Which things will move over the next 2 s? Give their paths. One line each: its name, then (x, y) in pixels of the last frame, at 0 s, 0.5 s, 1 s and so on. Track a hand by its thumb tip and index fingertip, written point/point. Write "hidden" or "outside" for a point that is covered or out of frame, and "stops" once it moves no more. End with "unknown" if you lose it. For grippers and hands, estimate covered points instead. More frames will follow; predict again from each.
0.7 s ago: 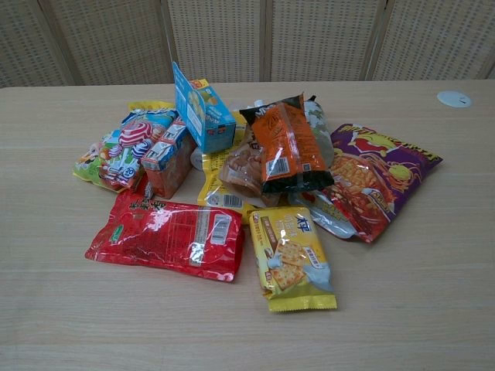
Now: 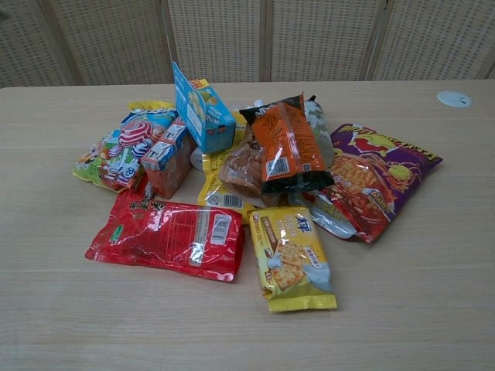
blue snack box: (204, 114) (204, 114) (204, 114) (199, 121) (201, 17)
five-fingered robot hand: outside (137, 108)/(179, 27) (187, 128)/(232, 63) (182, 134)/(206, 102) (182, 38)/(209, 2)

